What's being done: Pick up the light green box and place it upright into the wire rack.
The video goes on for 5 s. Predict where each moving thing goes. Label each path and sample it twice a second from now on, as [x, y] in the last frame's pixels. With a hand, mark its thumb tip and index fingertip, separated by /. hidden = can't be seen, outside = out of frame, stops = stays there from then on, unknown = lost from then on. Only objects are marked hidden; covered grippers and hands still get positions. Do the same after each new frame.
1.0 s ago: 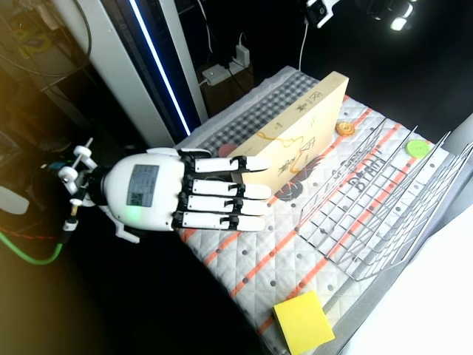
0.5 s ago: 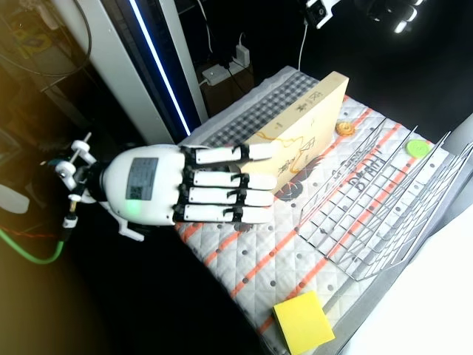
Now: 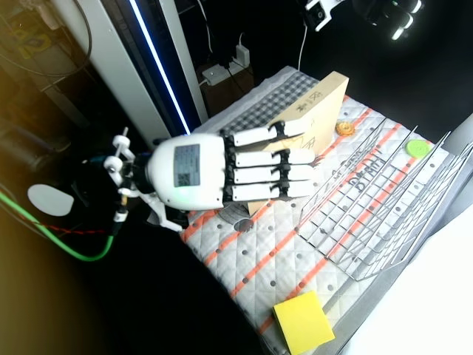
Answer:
pale flat box with printed characters: [289, 146] [293, 143] [288, 140] [304, 126] [324, 110] [346, 101] [362, 112] [368, 125] [371, 124] [365, 107] [360, 90]
left white robot hand: [250, 148]/[308, 125] [265, 149]/[324, 135] [257, 142]/[294, 145] [262, 133]/[295, 138] [270, 125]/[304, 128] [285, 117]/[319, 120] [315, 114]/[348, 122] [323, 130]/[353, 140] [329, 131]/[359, 141] [320, 114]/[353, 122] [312, 96]/[346, 104]

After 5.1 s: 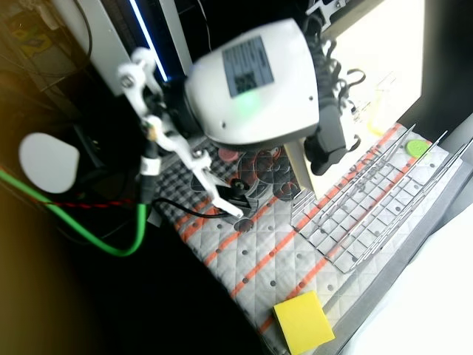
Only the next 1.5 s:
pale flat box with printed characters: [359, 87] [353, 121] [350, 143] [350, 148]
left white robot hand: [310, 92]/[344, 100] [316, 128]/[347, 137] [322, 147]/[355, 155] [322, 151]/[355, 158]

